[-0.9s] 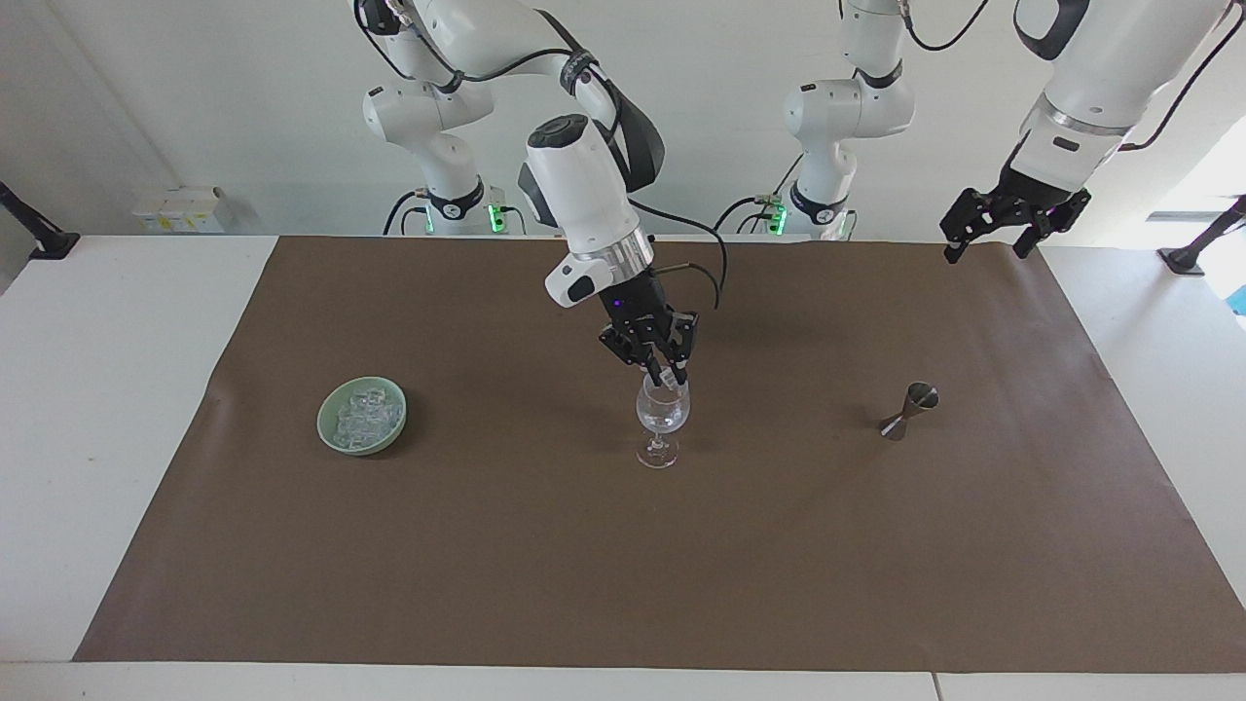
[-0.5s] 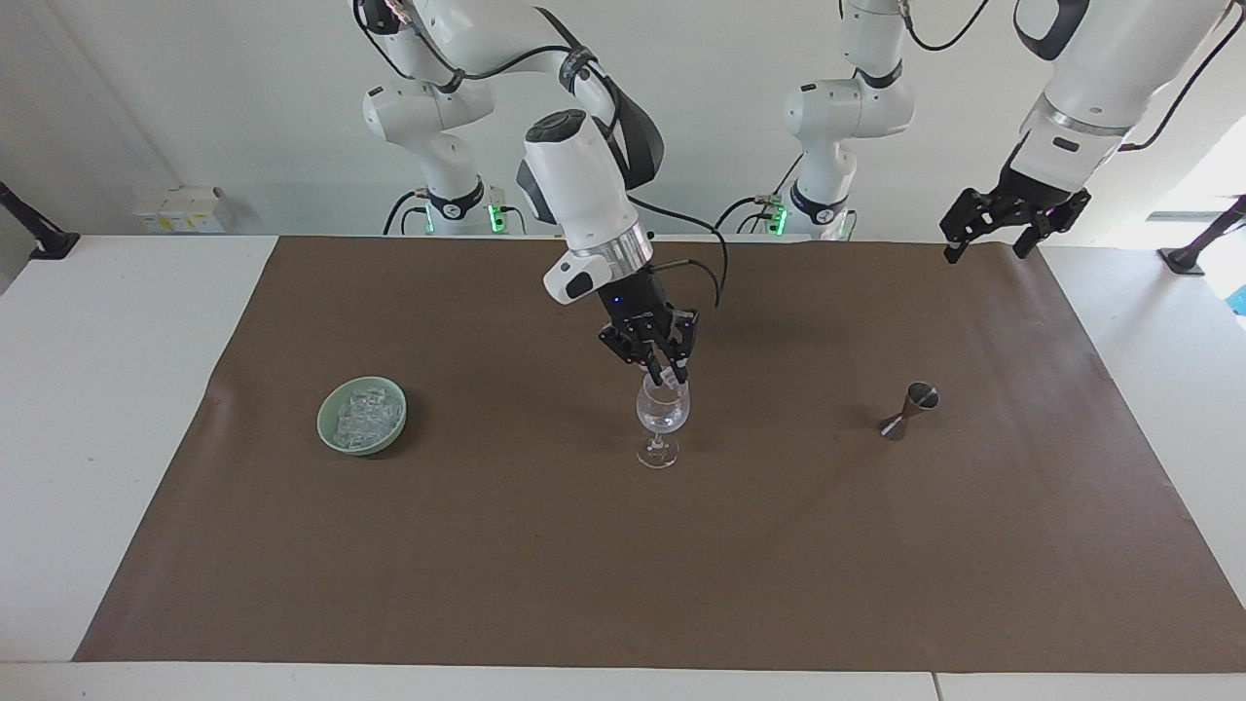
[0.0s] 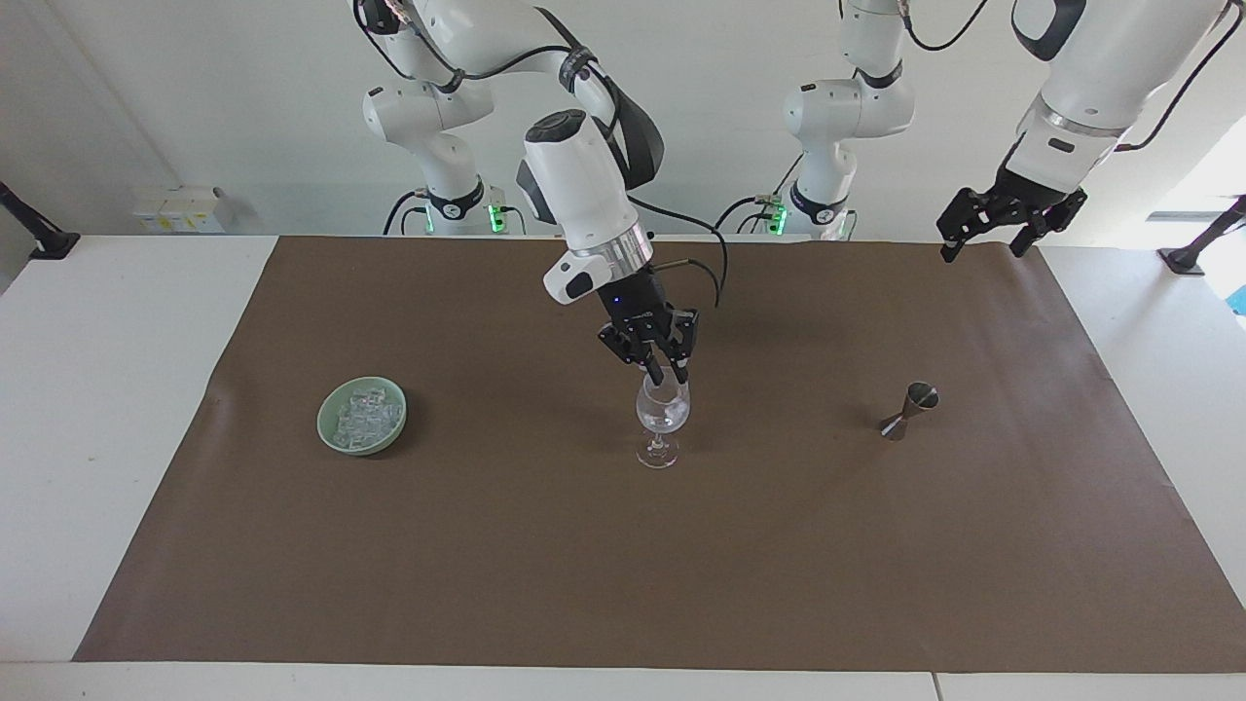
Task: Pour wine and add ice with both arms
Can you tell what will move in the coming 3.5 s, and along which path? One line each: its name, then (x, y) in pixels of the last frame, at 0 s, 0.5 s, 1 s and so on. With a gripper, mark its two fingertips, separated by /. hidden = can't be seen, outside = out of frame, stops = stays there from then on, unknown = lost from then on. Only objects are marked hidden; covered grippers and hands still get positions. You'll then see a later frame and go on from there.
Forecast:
clear ice cube: (666, 388) (664, 411) stops
robot's right gripper: (659, 382)/(682, 380) (648, 382)/(679, 380) (548, 353)/(591, 355) (398, 298)/(462, 306) (331, 264)/(399, 272) stops

